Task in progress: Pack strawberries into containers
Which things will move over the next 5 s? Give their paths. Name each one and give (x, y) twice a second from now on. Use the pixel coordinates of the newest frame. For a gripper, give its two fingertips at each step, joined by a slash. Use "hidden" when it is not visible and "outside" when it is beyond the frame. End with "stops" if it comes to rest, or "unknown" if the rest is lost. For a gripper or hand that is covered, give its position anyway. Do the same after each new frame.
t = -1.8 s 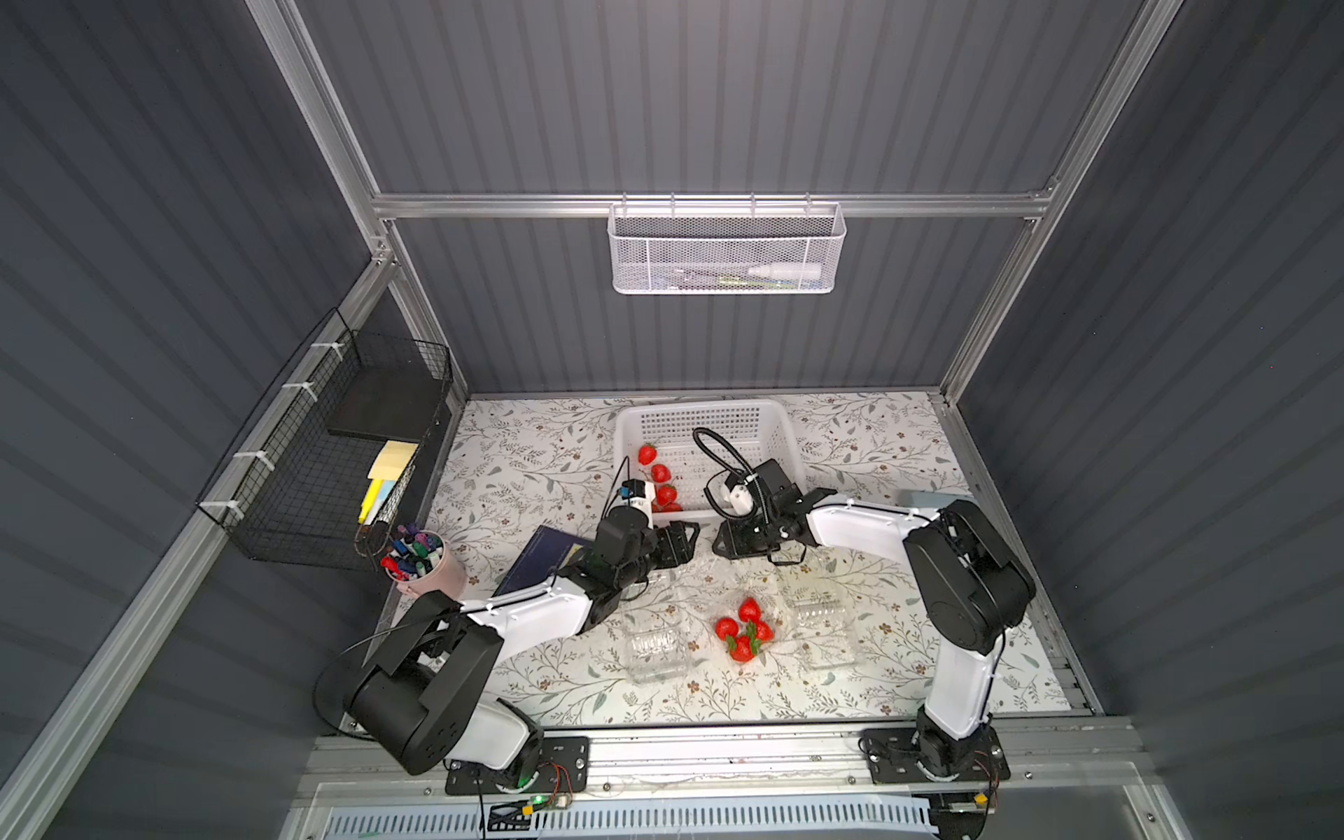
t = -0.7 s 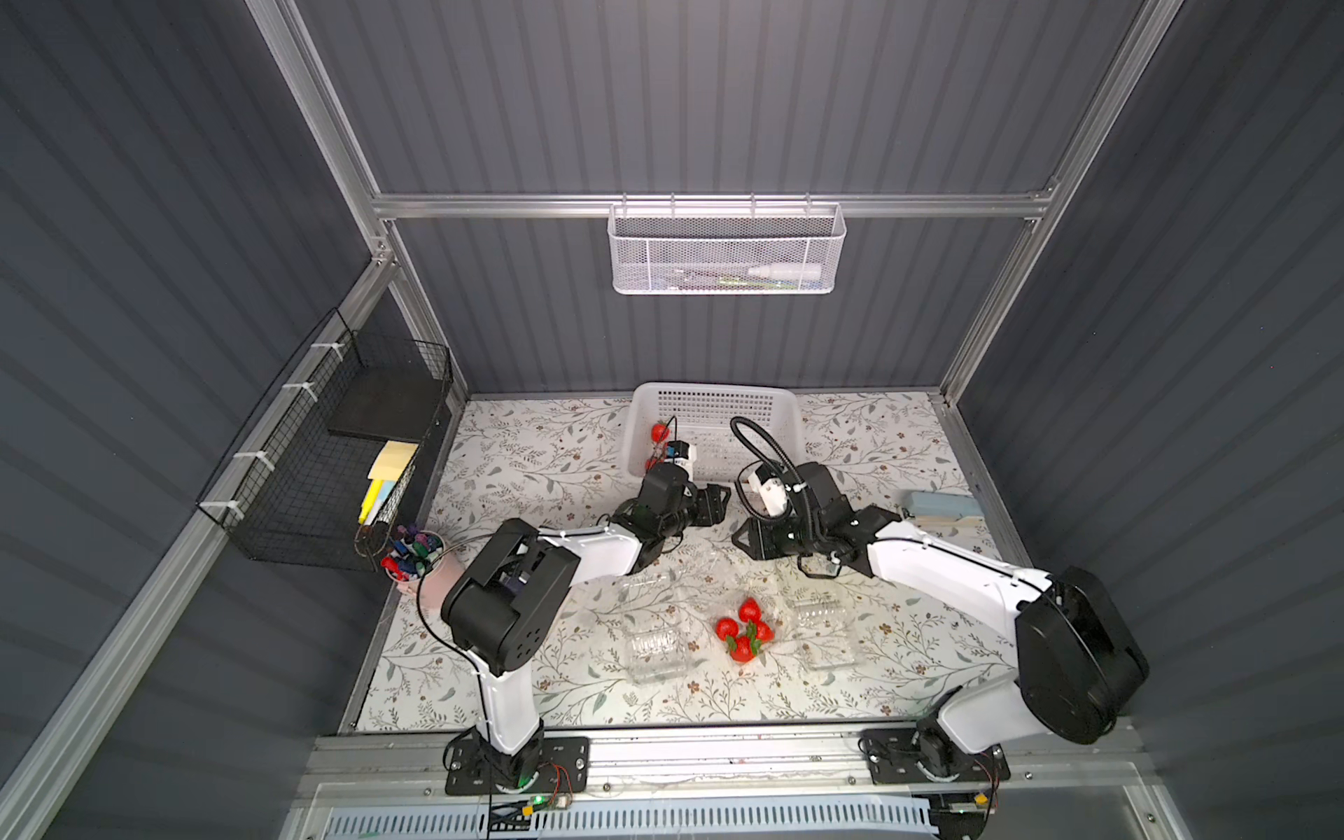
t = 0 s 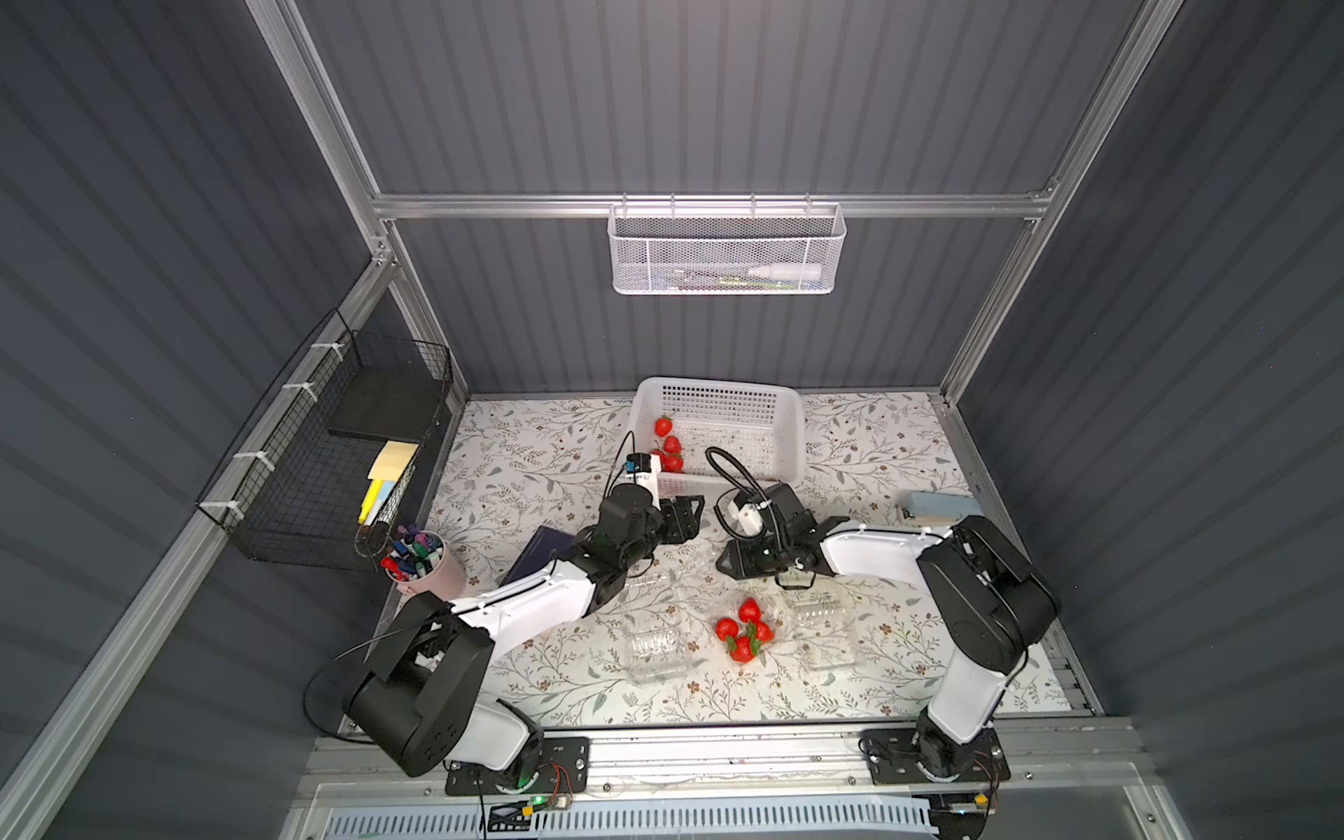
robot's left gripper: (673, 502)/(703, 499) (672, 525)/(700, 522) (657, 534)/(689, 530) (668, 538)/(695, 535) (675, 546)/(699, 544) (664, 546)/(692, 542) (674, 539)/(696, 537) stops
robot's right gripper: (716, 567)/(732, 565) (711, 559)/(716, 558) (711, 556)/(712, 556) (713, 551)/(714, 550) (714, 545)/(716, 545) (717, 541)/(718, 540) (715, 543)/(716, 543) (711, 540)/(713, 539) (707, 540)/(715, 538) (735, 544)/(737, 543) (738, 618)/(739, 618)

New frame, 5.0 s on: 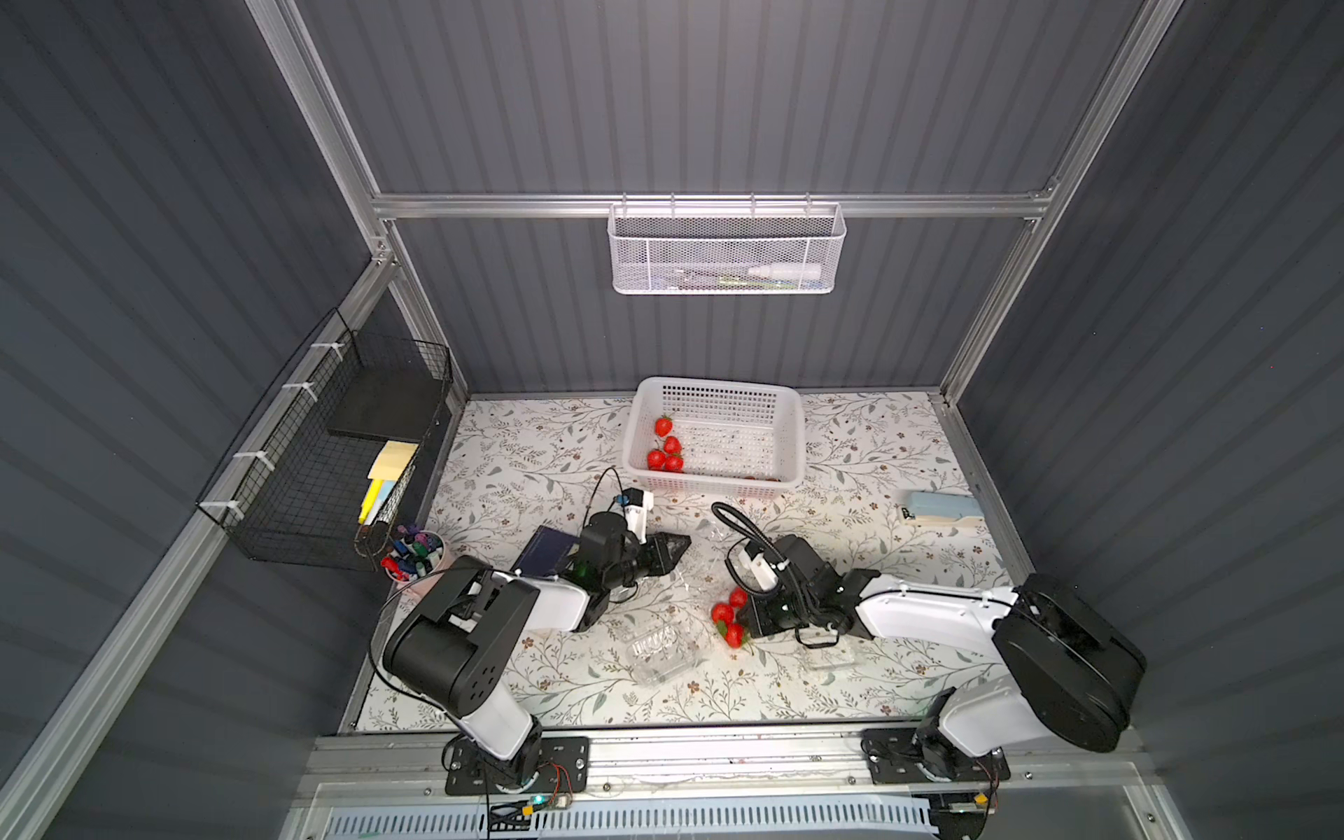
clear clamshell with strawberries: (722, 605) (725, 605) (727, 605) (739, 608) stops
robot's left gripper: (683, 542)/(690, 541) (693, 533)/(703, 533) (712, 542)/(720, 541) (734, 567)/(739, 566) (743, 575)/(748, 574) stops
robot's right gripper: (738, 619)/(739, 618) (732, 610)/(733, 609) (732, 608)/(733, 608) (737, 595)/(738, 595) (761, 603)/(762, 603) (789, 648)/(790, 648) (788, 657)/(789, 657) (775, 625)/(777, 625) (773, 625)/(774, 626) (775, 660)/(776, 660) (774, 647)/(776, 647)

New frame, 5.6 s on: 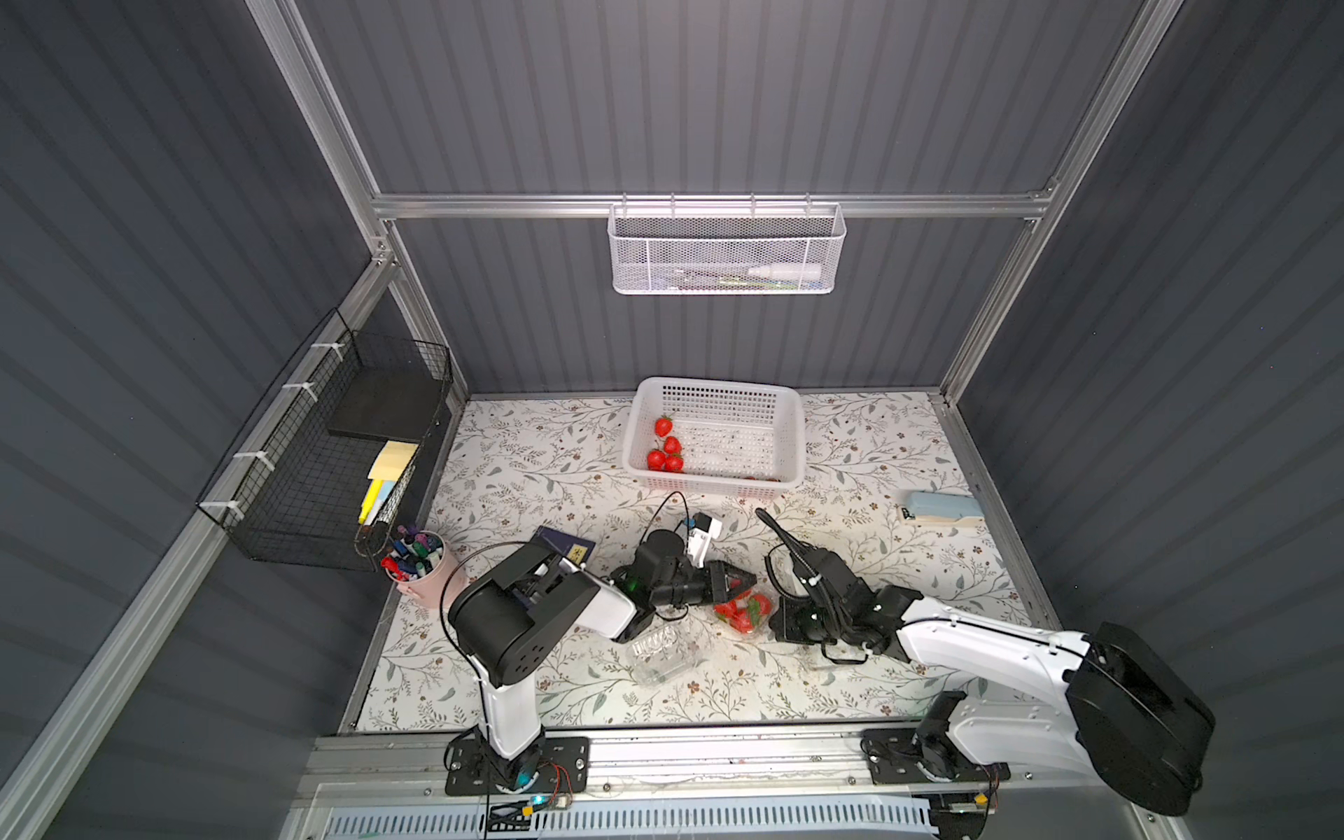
robot's right gripper: (770, 623)/(772, 623) (776, 613)/(778, 613) (778, 604)/(780, 604) (781, 622)/(782, 623) (772, 610)/(773, 610) (768, 604)/(770, 604) (770, 596)/(771, 597) (772, 622)/(782, 625) (768, 619)/(770, 619) (761, 604)/(763, 604) (752, 598)/(754, 598)

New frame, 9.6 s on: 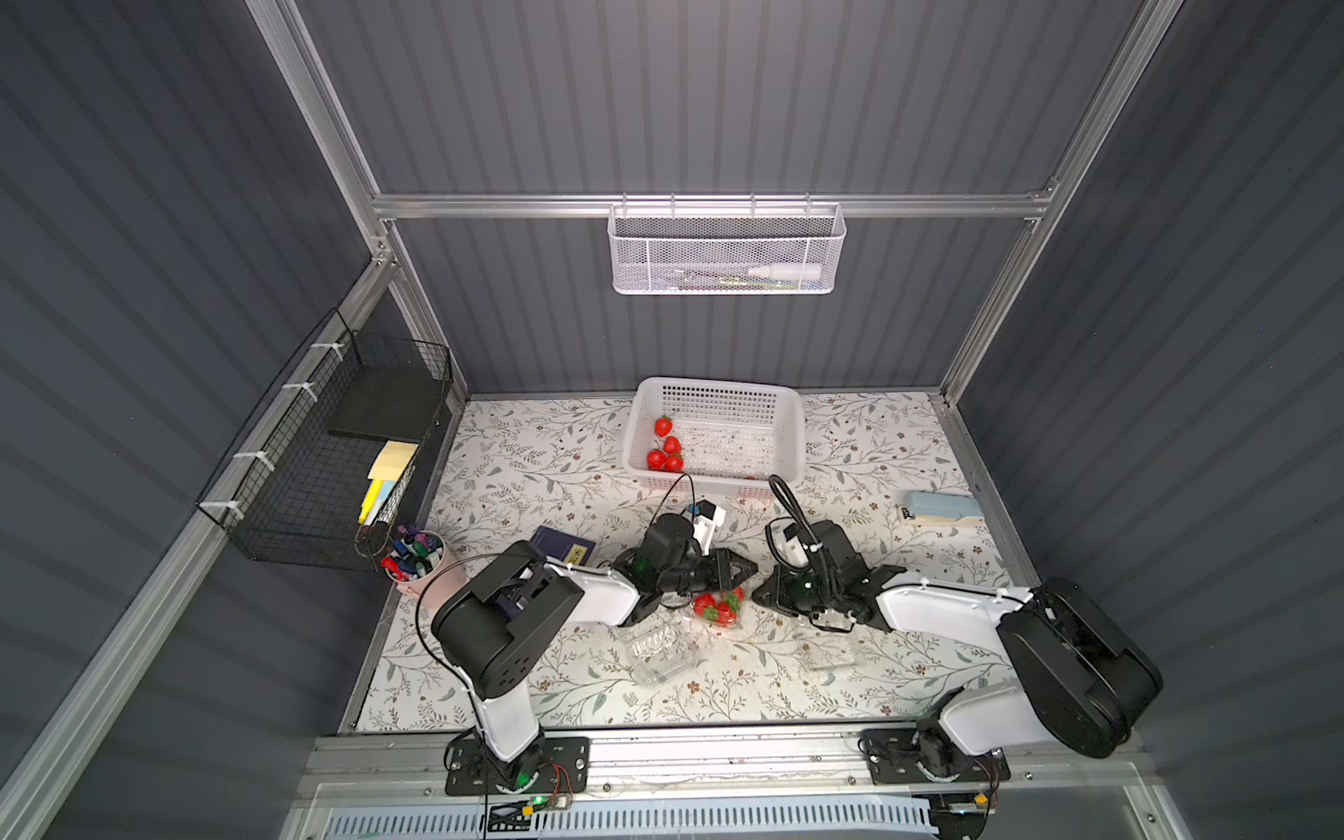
robot's right gripper: (752, 596)/(754, 597) (749, 600)/(750, 600) (742, 593)/(744, 594) (747, 597)/(765, 601) (740, 600)/(748, 603) (732, 589)/(736, 591) (730, 588)/(735, 590) (731, 583)/(739, 585) (755, 554)/(761, 556) (749, 575)/(767, 581) (735, 576)/(748, 584)

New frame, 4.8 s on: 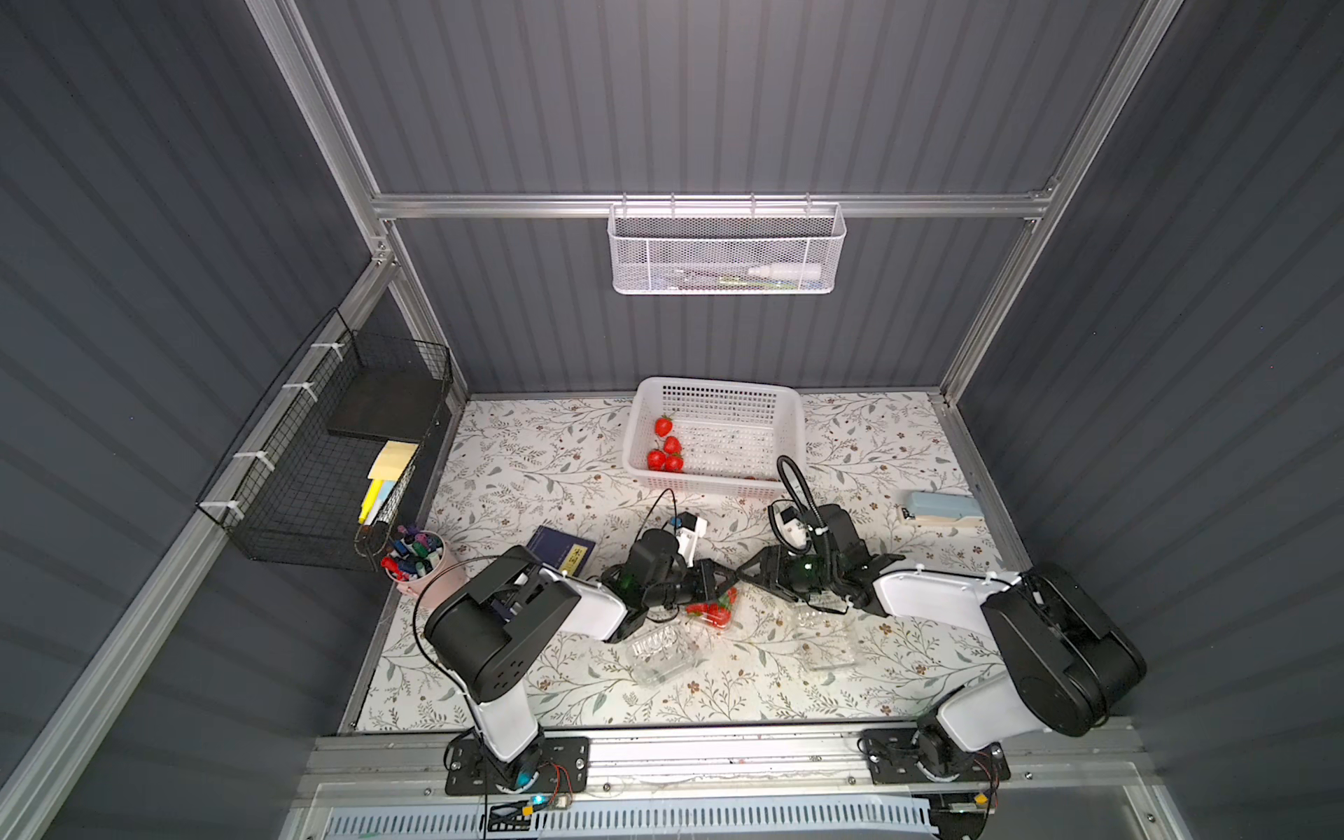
robot's right gripper: (736, 574)/(751, 582) (731, 577)/(745, 586) (731, 580)/(742, 587) (728, 597)/(743, 605) (734, 587)/(746, 595) (735, 581)/(741, 585) (740, 585)/(754, 594) (736, 629)/(755, 634) (725, 625)/(739, 629) (730, 613)/(739, 617) (729, 615)/(742, 619)

